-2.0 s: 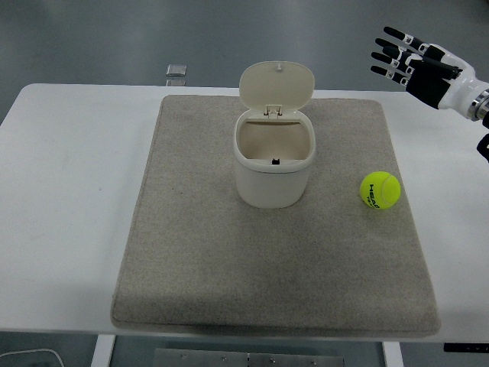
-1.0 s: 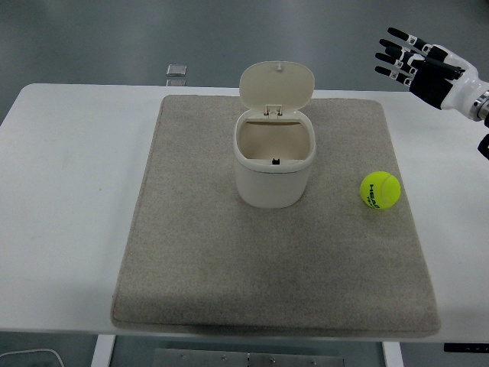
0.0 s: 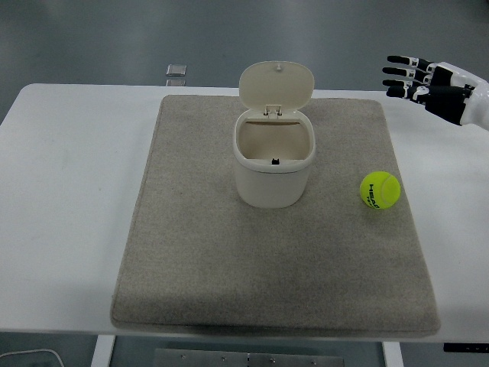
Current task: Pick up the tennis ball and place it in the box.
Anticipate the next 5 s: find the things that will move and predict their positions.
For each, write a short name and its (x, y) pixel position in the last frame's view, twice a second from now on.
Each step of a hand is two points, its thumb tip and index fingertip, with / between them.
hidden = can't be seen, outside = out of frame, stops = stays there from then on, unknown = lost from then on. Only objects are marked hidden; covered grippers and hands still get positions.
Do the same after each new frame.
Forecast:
yellow tennis ball: (380, 190) (380, 190) (380, 190) (380, 190) (380, 190) (380, 190) (380, 190) (380, 190) (378, 189) (375, 188) (368, 155)
black and white robot hand: (387, 93)/(387, 58) (396, 127)/(384, 82) (397, 171)/(375, 123) (390, 197)/(360, 151) (388, 212)/(357, 167) (385, 213)/(355, 169) (383, 212)/(354, 171) (381, 211)/(355, 177) (378, 209)/(355, 182) (373, 208)/(351, 181) (367, 177)/(343, 145)

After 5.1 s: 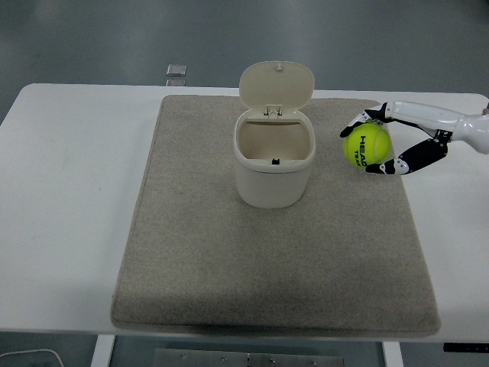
yellow tennis ball: (367, 146) (314, 124) (289, 133) (286, 135) (290, 131) (286, 139) (280, 153) stops
black and white robot hand: (366, 169)/(341, 136) (314, 150)/(287, 112) (289, 158)/(262, 121) (284, 158)/(260, 123) (288, 154)/(265, 118) (290, 158)/(262, 112) (307, 169)/(272, 108) (340, 154)/(310, 99) (368, 111)/(358, 69) (370, 87)/(376, 66) (371, 86)/(375, 67)

